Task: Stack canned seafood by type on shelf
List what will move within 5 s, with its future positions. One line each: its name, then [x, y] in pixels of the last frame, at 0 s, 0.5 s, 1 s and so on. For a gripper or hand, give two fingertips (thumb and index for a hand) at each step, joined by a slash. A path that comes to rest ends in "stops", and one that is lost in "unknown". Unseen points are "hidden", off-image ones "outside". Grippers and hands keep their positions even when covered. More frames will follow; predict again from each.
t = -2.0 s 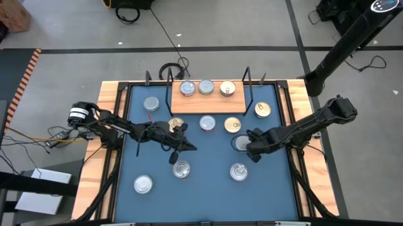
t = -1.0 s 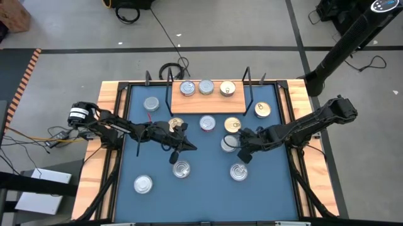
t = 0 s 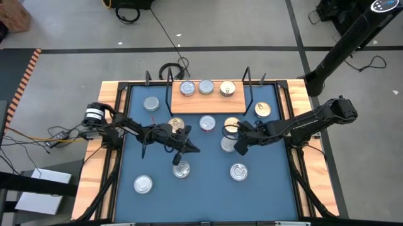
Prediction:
silver-topped can: [229, 144] [229, 144] [224, 146] [215, 150] [210, 151] [209, 153] [206, 155] [207, 156] [208, 157] stops
robot's right gripper: [241, 137]/[241, 136] [240, 138]/[240, 138] [232, 142]/[233, 142] [224, 147]/[224, 146] [228, 145]/[228, 145] [216, 150]/[216, 149] [209, 158]/[209, 152] [209, 165]/[208, 159] [210, 167]/[209, 161] [212, 168]/[212, 167] [212, 168]/[212, 167]

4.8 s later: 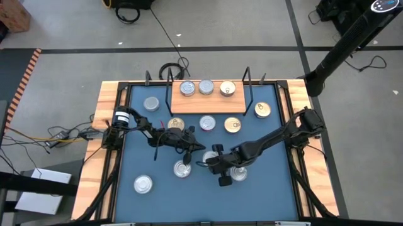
silver-topped can: [210, 159] [210, 159] [208, 157] [206, 155] [205, 152] [206, 152] [205, 152] [205, 152] [205, 132] [201, 95] [201, 86]
robot's left gripper: [206, 148]/[205, 148] [207, 148]/[207, 148] [208, 149]/[208, 149] [208, 149]/[208, 149] [208, 151]/[208, 151] [206, 150]/[206, 150] [202, 146]/[202, 146] [201, 145]/[201, 145] stops
robot's right gripper: [211, 169]/[210, 168] [218, 170]/[218, 170] [215, 165]/[215, 165] [211, 155]/[211, 155] [209, 153]/[210, 151] [210, 155]/[210, 145] [208, 158]/[207, 145] [208, 157]/[208, 149] [208, 135]/[208, 129] [204, 96]/[204, 90] [204, 89]/[204, 83]

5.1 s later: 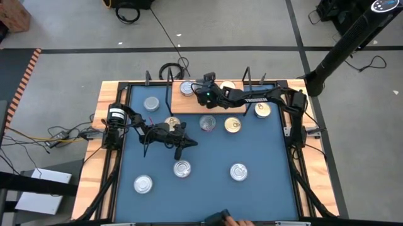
human hand: [225, 222]/[227, 217] [225, 220]/[229, 215] [228, 219]/[232, 215] [229, 218]/[234, 213] [230, 219]/[236, 213] outside outside outside outside outside outside
robot's right gripper: [204, 88]/[204, 83] [206, 91]/[205, 83] [208, 90]/[207, 81] [208, 91]/[208, 82] [210, 90]/[210, 81] [212, 89]/[213, 83] [213, 110]/[213, 110] [212, 141]/[212, 141] [227, 158]/[227, 157] [249, 129]/[252, 126] [253, 119]/[257, 114]

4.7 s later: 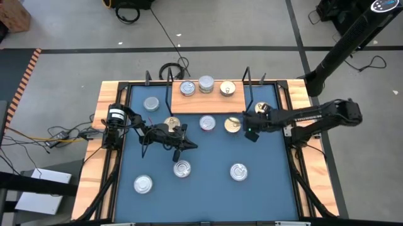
gold-lidded can with pale label: [262, 110] [262, 110] [262, 110] [262, 110] [262, 110] [262, 111] [263, 111] [262, 114] [259, 118] [257, 123] [253, 130]
robot's right gripper: [252, 123]/[255, 119] [254, 118]/[257, 113] [253, 120]/[256, 116] [261, 110]/[261, 110] [267, 113]/[267, 113] [265, 117]/[265, 117] [267, 114]/[267, 114] [267, 117]/[268, 117] [261, 133]/[261, 133] [259, 132]/[259, 132] [261, 129]/[261, 129]

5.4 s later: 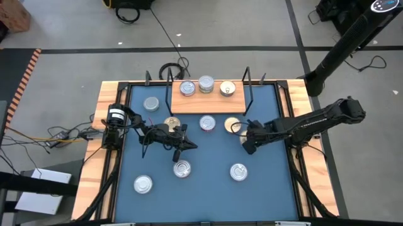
gold-lidded can with pale label: [247, 138] [244, 141] [242, 143] [237, 143] [233, 145] [229, 150] [227, 153] [227, 153] [226, 153] [223, 154] [222, 154]
robot's right gripper: [252, 142]/[252, 142] [237, 148]/[238, 146] [237, 153]/[240, 148] [238, 149]/[239, 148] [228, 151]/[229, 151] [226, 161]/[227, 159] [225, 165]/[226, 161] [226, 162]/[226, 162] [223, 161]/[223, 161] [224, 151]/[224, 151] [225, 154]/[227, 151]

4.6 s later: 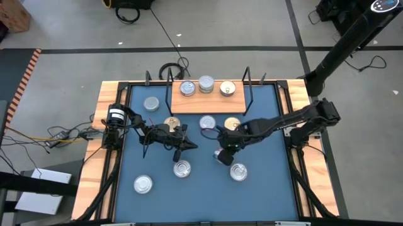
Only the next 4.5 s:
gold-lidded can with pale label: [222, 154] [222, 154] [222, 154] [223, 153] [225, 153] [226, 150] [227, 148] [224, 119] [223, 88] [225, 81]
robot's right gripper: [224, 151]/[224, 151] [225, 157]/[228, 151] [222, 161]/[229, 149] [220, 161]/[227, 149] [221, 160]/[230, 149] [226, 157]/[234, 148] [227, 155]/[230, 147] [225, 132]/[226, 124] [226, 92]/[226, 85] [228, 88]/[228, 82]

